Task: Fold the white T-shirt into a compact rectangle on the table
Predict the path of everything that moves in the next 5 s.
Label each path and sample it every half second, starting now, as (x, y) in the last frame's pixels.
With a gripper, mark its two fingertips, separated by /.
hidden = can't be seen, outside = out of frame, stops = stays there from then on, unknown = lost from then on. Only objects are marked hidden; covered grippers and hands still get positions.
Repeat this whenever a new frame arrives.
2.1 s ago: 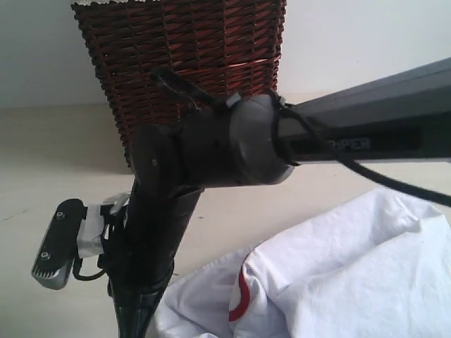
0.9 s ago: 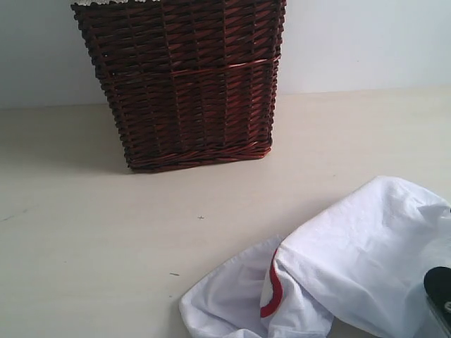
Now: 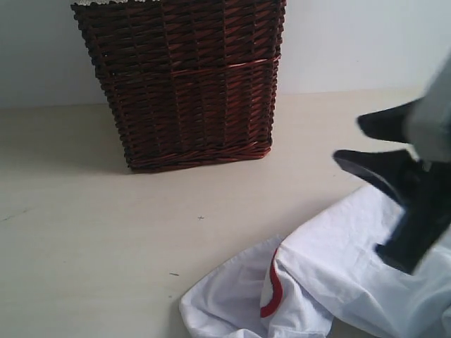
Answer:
white T-shirt with red lettering: (345, 275) (345, 275) (345, 274) (345, 271) (300, 246) (270, 244) (269, 259) (268, 258) (262, 240) (248, 219) (239, 225)
robot's right gripper: (338, 157)/(360, 122) (262, 258)/(260, 238) (235, 272)/(231, 249) (255, 263)/(254, 259) (201, 143)/(202, 140) (187, 231)/(194, 205) (251, 149)/(265, 105) (380, 281)/(388, 257) (393, 191)/(394, 190) (385, 80)/(387, 78) (361, 108)/(400, 85)

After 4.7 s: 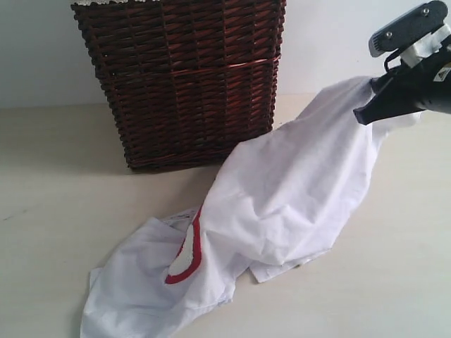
white T-shirt with red lettering: (243, 214) (238, 230) (236, 234) (236, 234) (249, 255) (241, 255) (238, 255) (239, 254) stops
robot's right gripper: (369, 90)/(391, 78) (368, 151)/(388, 127) (237, 275)/(239, 246) (202, 304)/(206, 261) outside/(164, 332) (164, 276)/(174, 239) (157, 278)/(176, 227) (206, 323)/(216, 270) (198, 336)/(207, 292) outside outside

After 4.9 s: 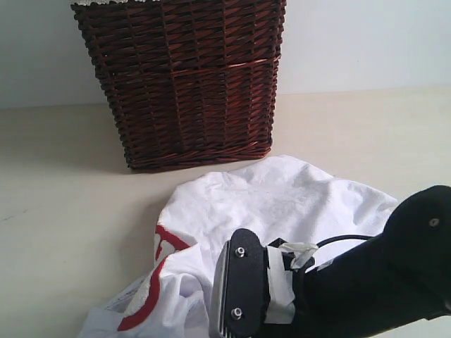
white T-shirt with red lettering: (242, 254) (242, 254) (242, 253) (240, 252) (254, 257) (270, 263) (278, 268) (278, 268) (296, 269) (318, 270) (334, 270)
robot's right gripper: outside/(222, 330) outside outside/(197, 304) (176, 308)/(177, 306) outside outside outside (300, 231)/(304, 195) (328, 228)/(328, 228) (393, 240)/(393, 240) (363, 145)/(364, 145)

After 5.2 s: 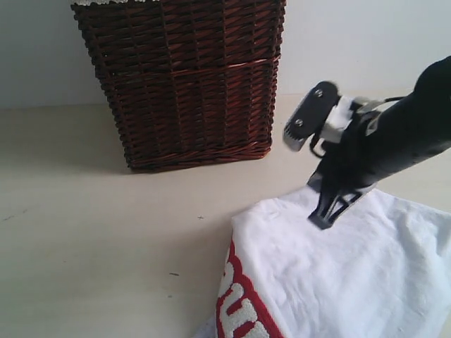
white T-shirt with red lettering: (334, 270) (334, 270) (343, 272) (381, 278) (381, 276) (381, 276) (381, 276) (313, 276) (274, 269) (262, 268) (259, 269)
robot's right gripper: (312, 188)/(312, 188) (224, 262)/(244, 240) (248, 261)/(249, 260) (382, 317)/(382, 303) (312, 315)/(303, 271) outside/(266, 326) outside/(278, 328) (186, 219)/(186, 216) (112, 156)/(119, 142) (162, 82)/(176, 70) (369, 197)/(379, 181)

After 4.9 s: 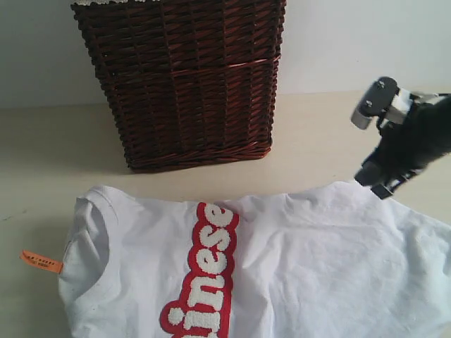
white T-shirt with red lettering: (259, 269) (259, 269) (263, 265) (256, 269) (239, 277) (229, 282) stops
robot's right gripper: (358, 185)/(366, 172) (393, 220)/(407, 205) (388, 206)/(389, 205) (412, 208)/(412, 207) outside outside outside outside outside outside outside

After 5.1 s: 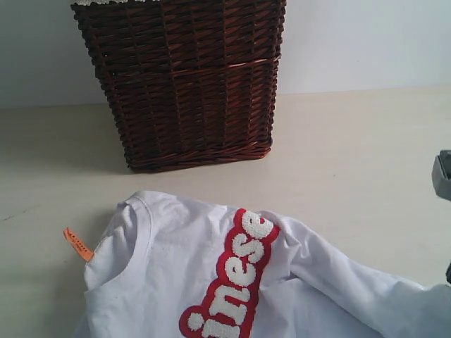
white T-shirt with red lettering: (233, 281) (256, 277) (260, 276) (262, 276) (263, 277) (256, 281) (247, 274) (247, 273) (222, 270) (200, 266) (200, 266)
robot's right gripper: outside outside outside (417, 134)/(450, 120) (293, 329)/(293, 329) (201, 280)/(201, 280) (173, 224)/(173, 224) (278, 302)/(278, 301) (212, 275)/(212, 274) (277, 243)/(278, 218) outside/(321, 299)

